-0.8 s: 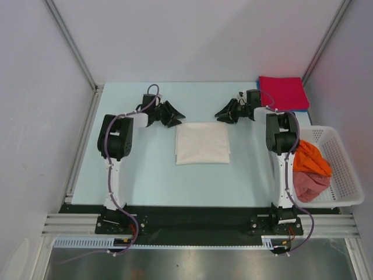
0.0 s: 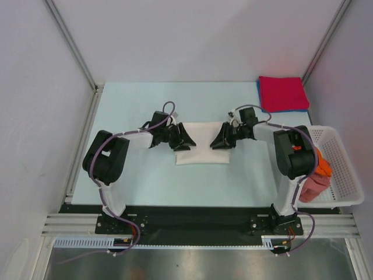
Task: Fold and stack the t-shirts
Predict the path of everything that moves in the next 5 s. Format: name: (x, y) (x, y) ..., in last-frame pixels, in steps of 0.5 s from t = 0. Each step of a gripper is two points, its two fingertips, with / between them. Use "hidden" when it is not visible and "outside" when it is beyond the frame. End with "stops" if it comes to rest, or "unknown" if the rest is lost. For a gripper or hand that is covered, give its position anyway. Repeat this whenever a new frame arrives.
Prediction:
folded white t-shirt: (202, 143) (202, 143) (202, 143) (202, 143) (202, 143) (202, 143) (202, 143) (198, 137) (198, 133) (200, 135) (206, 134)
robot's left gripper: (190, 148)/(195, 145) (178, 158)/(183, 155) (176, 162)/(183, 155) (206, 167)/(215, 154) (223, 170)/(227, 160) (223, 167)/(226, 160) (223, 162)/(223, 162) (219, 152)/(219, 152) (220, 143)/(220, 143) (218, 144)/(218, 144) (208, 149)/(212, 142)
robot's right gripper: (211, 145)/(213, 147) (226, 157)/(228, 159) (232, 154)/(241, 161) (236, 150)/(248, 158) (243, 135)/(256, 142) (243, 129)/(256, 137) (236, 127)/(251, 136) (225, 129)/(237, 138) (216, 131)/(226, 141) (207, 128)/(212, 135) (215, 129)/(216, 129)

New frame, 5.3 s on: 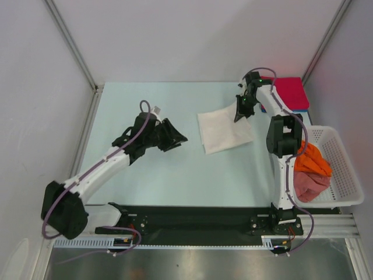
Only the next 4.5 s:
folded white t-shirt: (225, 128) (258, 111) (274, 100) (276, 90) (279, 89) (280, 91) (283, 94) stops
robot's left gripper: (181, 144)/(187, 140) (169, 161)/(175, 159) (168, 168)/(174, 166) (168, 171)/(174, 169) (170, 171)/(177, 169) (171, 169)/(177, 167) (170, 168)/(176, 165) (167, 168)/(174, 166) (165, 173)/(172, 168) (164, 166)/(164, 156)
robot's right gripper: (236, 122)/(237, 122) (268, 101)/(268, 101) (280, 90)/(280, 90) (285, 79)/(285, 79) (289, 80)/(290, 80) (293, 83)/(294, 83) (294, 83)/(304, 84) (304, 74)/(320, 75) (223, 95)/(242, 94) (223, 158)/(235, 165)

